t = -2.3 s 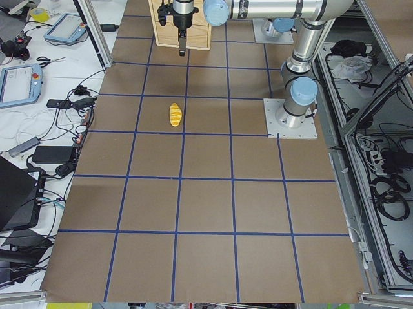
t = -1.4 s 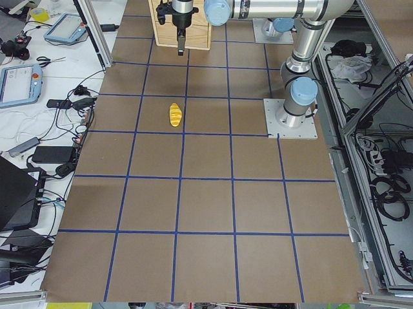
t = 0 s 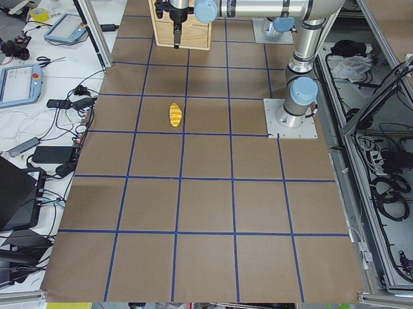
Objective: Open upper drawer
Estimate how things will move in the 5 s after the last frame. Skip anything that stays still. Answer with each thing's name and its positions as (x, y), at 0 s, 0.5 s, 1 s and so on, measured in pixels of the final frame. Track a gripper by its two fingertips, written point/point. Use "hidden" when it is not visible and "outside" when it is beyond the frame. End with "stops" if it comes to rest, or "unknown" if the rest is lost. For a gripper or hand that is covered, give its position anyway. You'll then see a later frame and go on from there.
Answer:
black gripper: (176, 48)/(177, 45) (176, 41)/(176, 38) (175, 33)/(175, 30) (175, 27)/(176, 25) (178, 26)/(178, 23) stops

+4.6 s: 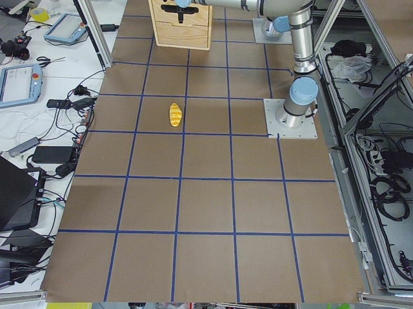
wooden drawer with black handle: (180, 11) (180, 11) (180, 12) (180, 13) (179, 13) (179, 15) (179, 16) (178, 18) (178, 20) stops
black gripper: (181, 23)/(181, 21) (180, 25)/(180, 22) (180, 26)/(180, 24) (179, 27)/(179, 25) (178, 29)/(178, 26) (176, 30)/(177, 28) (174, 32)/(175, 30) (172, 35)/(173, 32) (171, 38)/(172, 35) (170, 40)/(171, 37) (170, 41)/(171, 38)

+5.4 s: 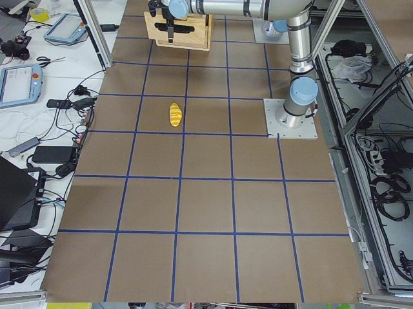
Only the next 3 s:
black gripper: (170, 42)/(171, 39) (171, 39)/(172, 36) (171, 37)/(172, 34) (168, 38)/(169, 34) (168, 41)/(169, 37) (171, 46)/(171, 42) (174, 51)/(174, 47)

